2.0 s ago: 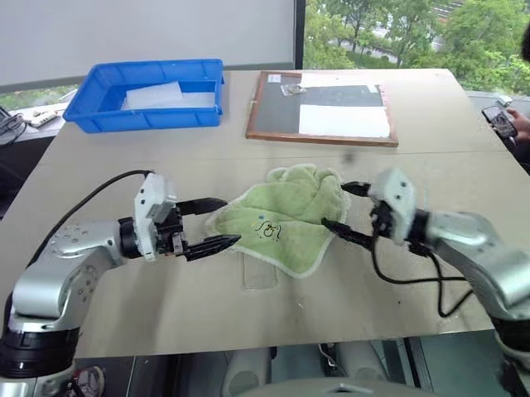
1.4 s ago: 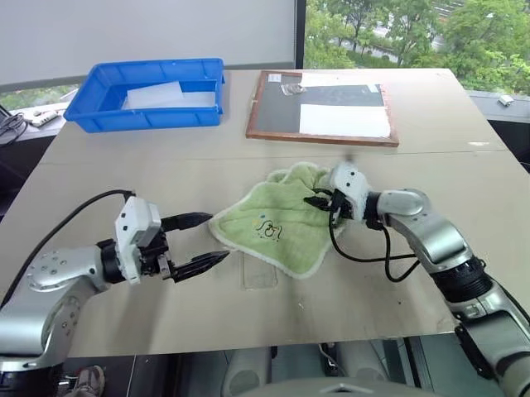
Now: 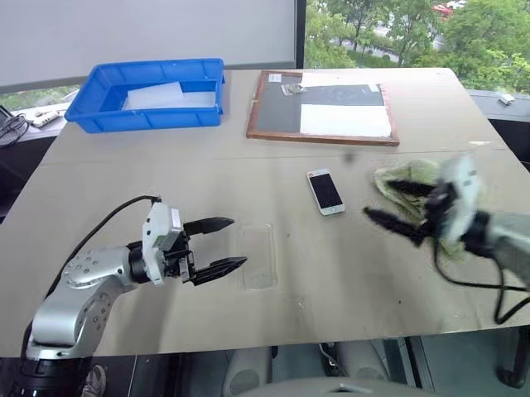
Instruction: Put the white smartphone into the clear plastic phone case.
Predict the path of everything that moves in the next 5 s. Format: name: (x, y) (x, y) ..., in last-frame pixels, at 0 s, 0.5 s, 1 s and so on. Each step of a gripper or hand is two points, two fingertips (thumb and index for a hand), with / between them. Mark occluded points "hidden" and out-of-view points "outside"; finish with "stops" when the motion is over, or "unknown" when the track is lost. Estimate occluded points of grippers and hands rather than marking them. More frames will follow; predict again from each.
white smartphone: (326, 192) (328, 192) (328, 192) (328, 192) (327, 192) (326, 192) (325, 192) (326, 192) (323, 191) (324, 192) (325, 203)
clear plastic phone case: (258, 256) (261, 255) (263, 253) (265, 251) (284, 237) (291, 229) (286, 227) (289, 234) stops
left gripper: (234, 221)/(248, 259) (239, 236)/(247, 265) (249, 245)/(253, 263) (260, 255)/(258, 261) (283, 240)/(284, 251) (287, 232)/(287, 251) (287, 238)/(287, 243) (293, 242)/(295, 253) (254, 221)/(262, 252) (244, 222)/(256, 251) (234, 231)/(245, 260)
right gripper: (385, 183)/(363, 209) (359, 212)/(342, 249) (353, 222)/(337, 266) (346, 232)/(333, 283) (348, 227)/(334, 274) (349, 228)/(335, 272) (357, 231)/(338, 270) (364, 201)/(340, 227) (336, 187)/(313, 202) (324, 177)/(309, 187) (330, 194)/(319, 217)

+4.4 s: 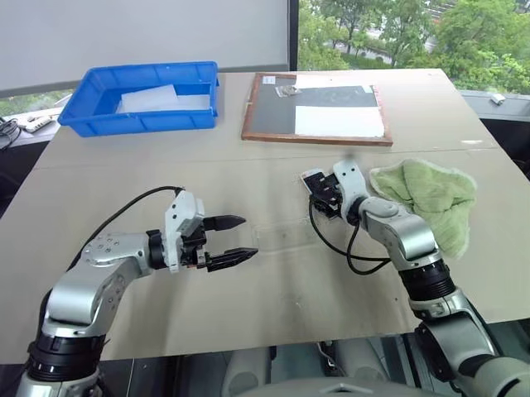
green towel: (429, 203) (433, 203) (429, 202) (431, 202) (435, 203) (437, 203) (441, 205) (445, 206) (443, 206) (439, 204) (436, 203)
white smartphone: (321, 191) (333, 195) (295, 237) (301, 227) (302, 233) (312, 236) (321, 235) (318, 236) (324, 234) (322, 232) (320, 231)
clear plastic phone case: (284, 236) (287, 235) (287, 236) (289, 235) (291, 237) (296, 238) (301, 237) (304, 237) (304, 237) (301, 237) (298, 237)
left gripper: (246, 220)/(258, 250) (236, 229)/(248, 258) (226, 240)/(237, 269) (243, 235)/(254, 265) (253, 241)/(266, 270) (252, 227)/(260, 258) (266, 222)/(272, 254) (276, 213)/(282, 244) (269, 213)/(277, 241) (261, 216)/(272, 245) (255, 219)/(269, 248)
right gripper: (320, 175)/(305, 182) (340, 188)/(325, 208) (293, 220)/(296, 252) (299, 212)/(302, 241) (299, 217)/(306, 247) (308, 219)/(316, 250) (317, 219)/(325, 250) (314, 219)/(322, 249) (318, 216)/(328, 251) (311, 218)/(313, 236) (304, 222)/(304, 228)

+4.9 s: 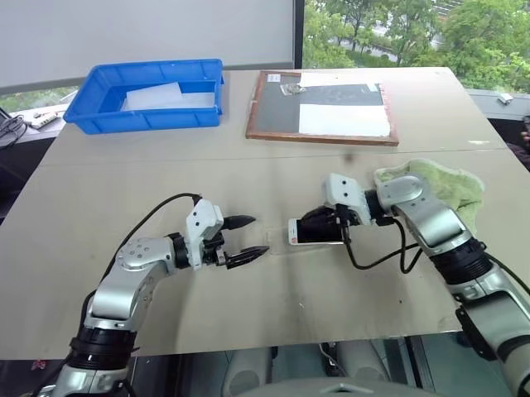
clear plastic phone case: (298, 237) (298, 238) (297, 238) (296, 238) (296, 237) (296, 237) (299, 238) (300, 238) (300, 237) (301, 237) (312, 234)
dark smartphone with charging cable: hidden hidden hidden (518, 123) (514, 118) (508, 114) (518, 116) (514, 119) (512, 119) (513, 118) (517, 121)
left gripper: (256, 218)/(270, 247) (253, 224)/(266, 253) (251, 230)/(262, 259) (248, 234)/(259, 264) (249, 234)/(261, 264) (260, 229)/(263, 235) (261, 239)/(262, 242) (259, 243)/(260, 246) (260, 246)/(261, 249) (266, 246)/(267, 249) (280, 239)/(281, 242)
right gripper: (301, 218)/(301, 225) (312, 234)/(312, 240) (323, 250)/(323, 255) (330, 261)/(330, 265) (316, 252)/(316, 256) (303, 244)/(304, 249) (291, 234)/(292, 239) (290, 229)/(290, 233) (323, 222)/(323, 226) (354, 218)/(354, 221) (344, 220)/(344, 224)
human hand on the right: (523, 133)/(524, 139) outside outside outside (526, 108)/(524, 120) (520, 106)/(517, 117) (528, 113)/(527, 122) (526, 112)/(523, 122) (523, 110)/(521, 121) (524, 110)/(523, 120) (528, 112)/(525, 122)

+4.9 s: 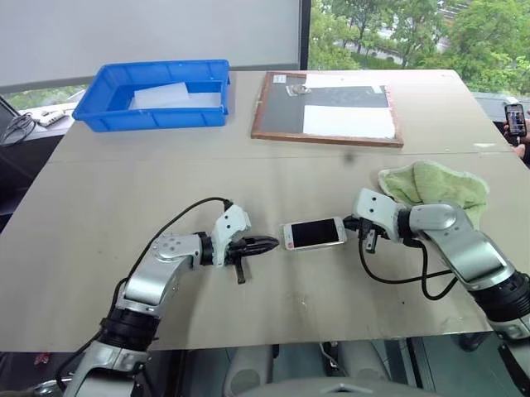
white smartphone: (315, 233) (319, 229) (353, 227) (347, 225) stops
clear plastic phone case: (311, 235) (319, 232) (353, 228) (347, 228) stops
left gripper: (278, 240)/(279, 243) (287, 234)/(288, 237) (320, 228)/(321, 232) (307, 234)/(308, 238) (308, 234)/(309, 237) (312, 231)/(313, 234) (316, 228)/(317, 232) (316, 228)/(316, 232) (310, 223)/(311, 227) (322, 223)/(323, 227) (333, 227)/(334, 230)
right gripper: (343, 220)/(343, 224) (347, 218)/(347, 222) (381, 218)/(381, 222) (381, 215)/(381, 218) (383, 213)/(383, 217) (385, 212)/(385, 215) (387, 211)/(387, 214) (376, 214)/(376, 217) (369, 216)/(369, 220) (364, 215)/(364, 218) (364, 216)/(364, 220)

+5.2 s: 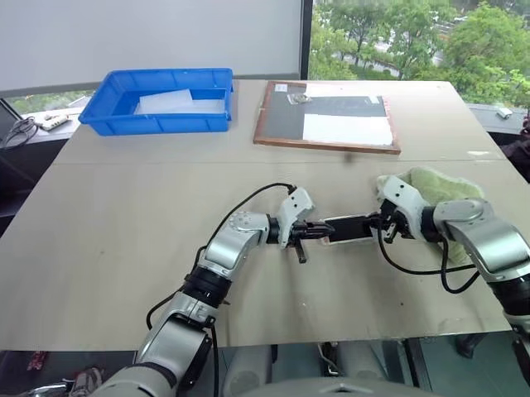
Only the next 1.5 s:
green towel: (437, 210) (419, 214) (431, 208) (441, 207)
left gripper: (334, 227)/(335, 231) (330, 232)/(330, 235) (325, 203)/(328, 208) (296, 177)/(317, 197)
right gripper: (364, 218)/(364, 222) (356, 223)/(356, 227) (350, 215)/(344, 222) (377, 191)/(354, 213)
human hand on the left: outside (473, 124)/(465, 122) (451, 55)/(444, 51) outside

